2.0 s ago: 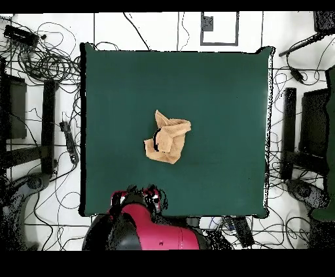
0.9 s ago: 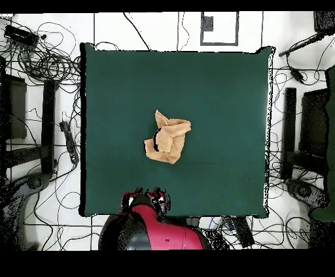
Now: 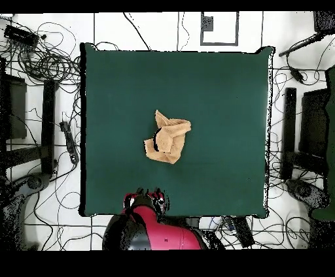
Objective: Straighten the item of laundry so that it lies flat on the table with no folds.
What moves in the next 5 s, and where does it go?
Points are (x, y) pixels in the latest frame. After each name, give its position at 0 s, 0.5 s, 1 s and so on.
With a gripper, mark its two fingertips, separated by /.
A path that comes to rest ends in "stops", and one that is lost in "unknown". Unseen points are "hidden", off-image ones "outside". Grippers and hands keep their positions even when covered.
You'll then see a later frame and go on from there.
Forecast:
gripper: (145, 189)/(157, 189) (145, 190)/(157, 190) (145, 191)/(157, 191) (145, 191)/(157, 191) (145, 194)/(156, 194) (144, 204)/(155, 203) (141, 220)/(152, 219) (141, 220)/(152, 219) (141, 217)/(153, 217) (143, 202)/(155, 201) (145, 188)/(157, 188)

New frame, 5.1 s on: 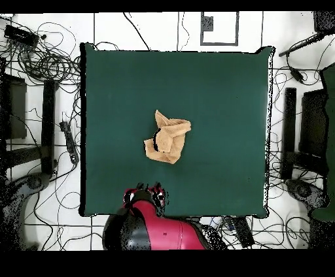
gripper: (145, 183)/(157, 183) (143, 171)/(155, 170) (145, 158)/(158, 158) (146, 155)/(158, 155) (148, 156)/(160, 156) (151, 160)/(163, 160) (148, 164)/(159, 164) (148, 161)/(159, 160) (150, 147)/(161, 146) (142, 132)/(154, 132) (140, 128)/(151, 127)

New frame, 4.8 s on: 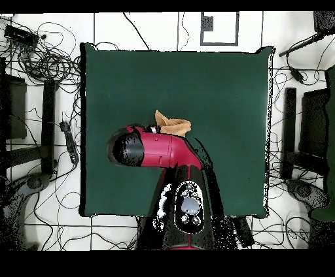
gripper: (140, 129)/(151, 128) (140, 128)/(151, 127) (141, 127)/(152, 127) (142, 127)/(153, 127) (139, 129)/(150, 128) (137, 129)/(148, 128) (137, 129)/(148, 128) (138, 135)/(149, 134) (139, 142)/(150, 141) (140, 146)/(150, 145) (140, 147)/(150, 146)

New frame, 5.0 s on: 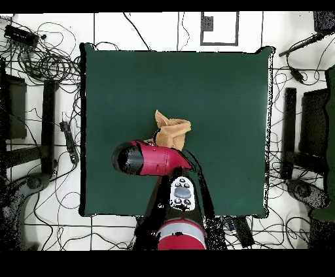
gripper: (140, 147)/(150, 146) (140, 147)/(150, 146) (140, 147)/(150, 146) (140, 147)/(150, 146) (139, 145)/(149, 145) (136, 138)/(146, 137) (132, 126)/(143, 125) (131, 121)/(141, 120) (131, 120)/(141, 119) (132, 121)/(143, 120) (132, 125)/(143, 124)

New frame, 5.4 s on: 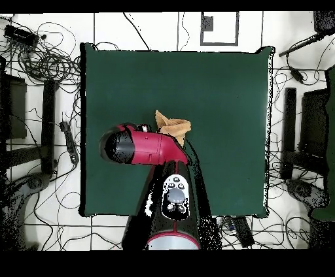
tan towel: (168, 139) (168, 139) (168, 139) (168, 139) (169, 139) (170, 139) (171, 139) (173, 140) (179, 140) stops
gripper: (132, 128)/(143, 127) (132, 129)/(143, 128) (135, 131)/(146, 131) (141, 136)/(151, 136) (144, 136)/(155, 136) (144, 136)/(155, 136) (152, 135)/(163, 136) (165, 137)/(175, 137) (179, 140)/(189, 141) (186, 142)/(196, 143) (185, 142)/(195, 143)

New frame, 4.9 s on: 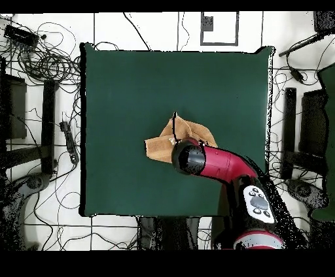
gripper: (186, 142)/(196, 143) (183, 141)/(193, 142) (183, 141)/(193, 142) (183, 141)/(193, 142) (183, 141)/(193, 142) (183, 141)/(193, 142) (182, 141)/(192, 141) (182, 141)/(192, 141) (182, 141)/(192, 141) (187, 141)/(187, 141) (187, 141)/(187, 141)

